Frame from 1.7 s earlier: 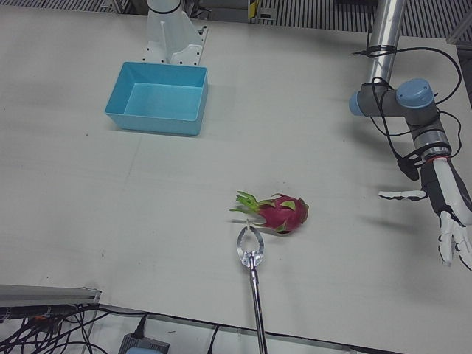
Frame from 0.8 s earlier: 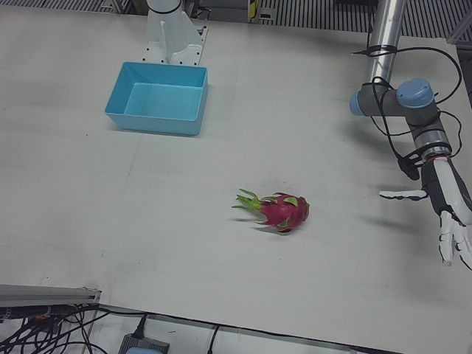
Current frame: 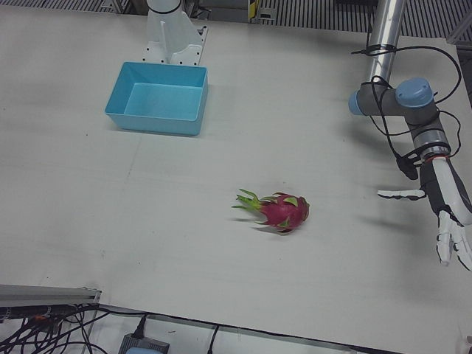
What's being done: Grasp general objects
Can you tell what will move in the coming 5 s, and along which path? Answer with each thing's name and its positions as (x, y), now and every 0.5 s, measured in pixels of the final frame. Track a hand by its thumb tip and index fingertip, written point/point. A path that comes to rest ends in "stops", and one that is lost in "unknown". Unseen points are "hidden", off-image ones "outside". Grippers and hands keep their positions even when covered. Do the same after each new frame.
five-fingered robot hand: (378, 193)/(445, 265) (339, 180)/(380, 255) (308, 176)/(325, 248) (283, 178)/(276, 242) (265, 181)/(242, 240) (264, 186)/(243, 244) (271, 188)/(254, 246) (274, 190)/(263, 248) (276, 192)/(268, 252) (277, 192)/(273, 249) (275, 190)/(278, 239)

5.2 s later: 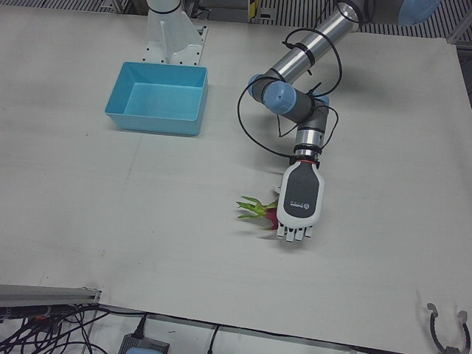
pink dragon fruit: (282, 215) (260, 194) (248, 173) (237, 153) (195, 107) (164, 71) (160, 59) (163, 52) (166, 46) stops
five-fingered robot hand: (274, 190)/(280, 235) (251, 168)/(262, 219) (246, 147)/(241, 200) (240, 125)/(219, 180) (214, 86)/(174, 128) (193, 54)/(142, 83) (191, 45)/(139, 68) (193, 41)/(143, 62) (195, 38)/(145, 57) (195, 40)/(136, 60) (195, 41)/(127, 64)

